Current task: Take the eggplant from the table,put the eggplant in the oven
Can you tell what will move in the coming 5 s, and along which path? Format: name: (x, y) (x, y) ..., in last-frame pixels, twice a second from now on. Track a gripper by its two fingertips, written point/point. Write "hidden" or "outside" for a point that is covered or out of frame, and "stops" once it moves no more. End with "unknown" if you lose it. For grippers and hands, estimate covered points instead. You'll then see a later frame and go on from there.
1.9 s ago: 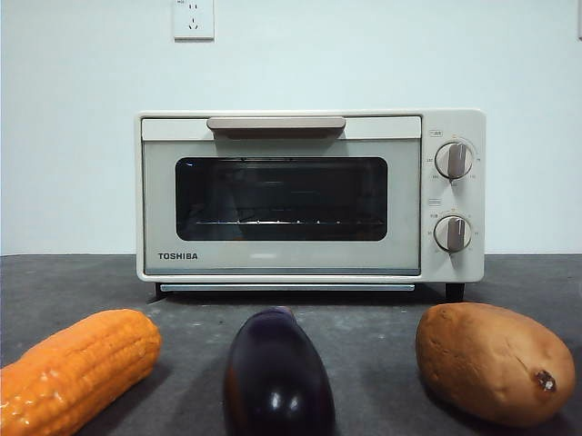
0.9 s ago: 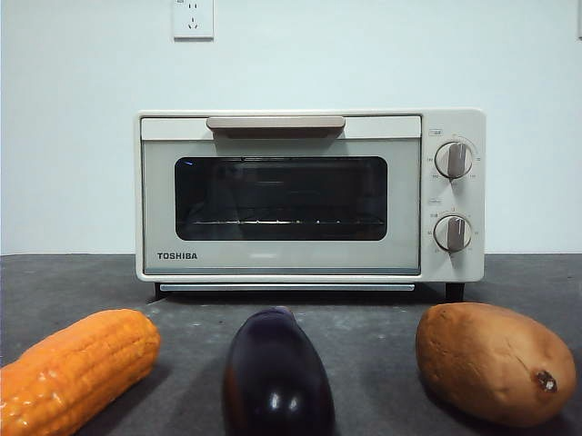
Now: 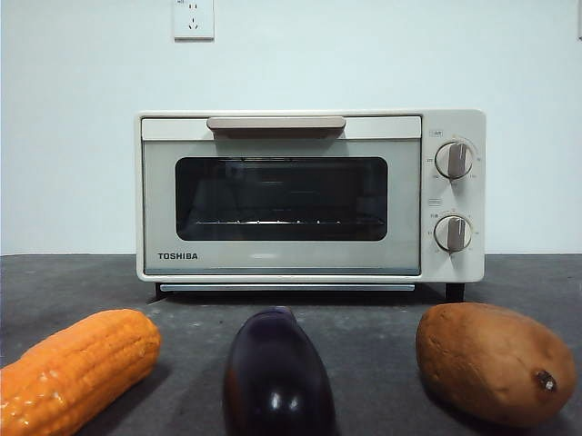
purple eggplant: (278, 380) (278, 380) (278, 380) (278, 380) (278, 380) (278, 380) (286, 347) (319, 181) hidden hidden hidden
left gripper: outside (12, 52)/(16, 44) (24, 49)/(29, 42) (25, 49)/(29, 42) (25, 49)/(29, 42) (24, 50)/(29, 42) (26, 53)/(30, 46) (35, 60)/(40, 53) (146, 72)/(152, 65) (245, 107)/(250, 102) (263, 133)/(269, 129)
right gripper: outside outside outside outside (296, 0)/(314, 53) (234, 212)/(331, 238) (205, 310)/(302, 311) (211, 192)/(278, 192) outside outside outside

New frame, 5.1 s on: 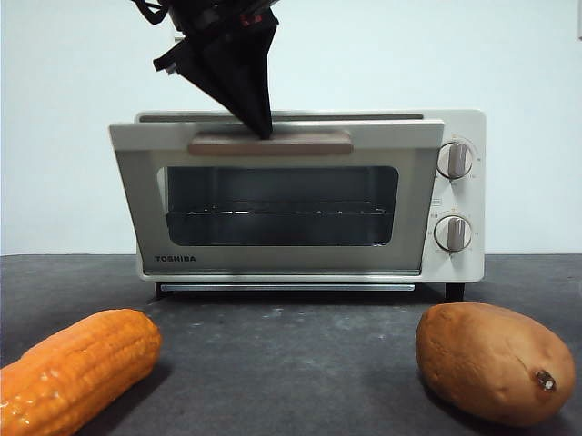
purple eggplant: hidden hidden hidden (302, 139) (312, 195) (318, 207) (314, 208) (314, 208) (314, 208) (314, 208) (316, 204)
oven door with glass window: (278, 197) (274, 283) (273, 294) (273, 294) (273, 294) (273, 294) (273, 294) (273, 294) (273, 294) (273, 294) (275, 277)
left gripper: (264, 138)/(270, 134) (226, 81)/(235, 76) (79, 139)/(87, 132) (27, 194)/(35, 186) (30, 193)/(37, 185) (29, 194)/(36, 186) (34, 219)/(41, 211) (48, 286)/(55, 277) (58, 327)/(66, 318) (74, 333)/(82, 324) (92, 314)/(98, 305)
right gripper: outside outside outside (255, 136)/(255, 153) (284, 184)/(277, 210) (292, 195)/(284, 223) (281, 147)/(271, 180) (285, 46)/(272, 59) outside outside outside

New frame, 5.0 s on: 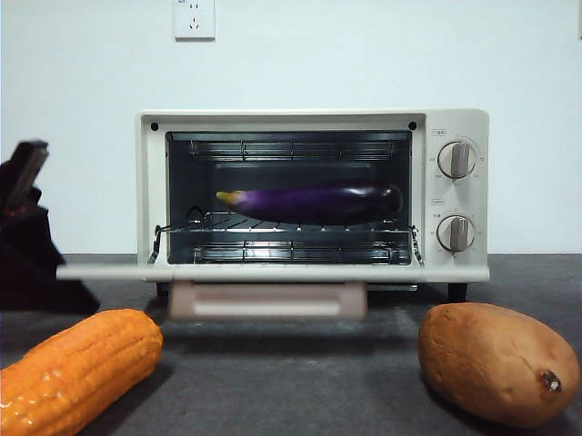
oven door with glass window: (276, 276) (279, 217) (282, 201) (283, 195) stops
left gripper: (93, 313)/(99, 304) (124, 226)/(130, 217) (146, 143)/(151, 135) (123, 97)/(128, 90) (17, 104)/(24, 96) outside outside outside outside outside outside
right gripper: outside outside (491, 44)/(503, 50) (528, 141)/(544, 148) (534, 102)/(539, 110) (541, 152)/(546, 162) (540, 147)/(544, 158) stops

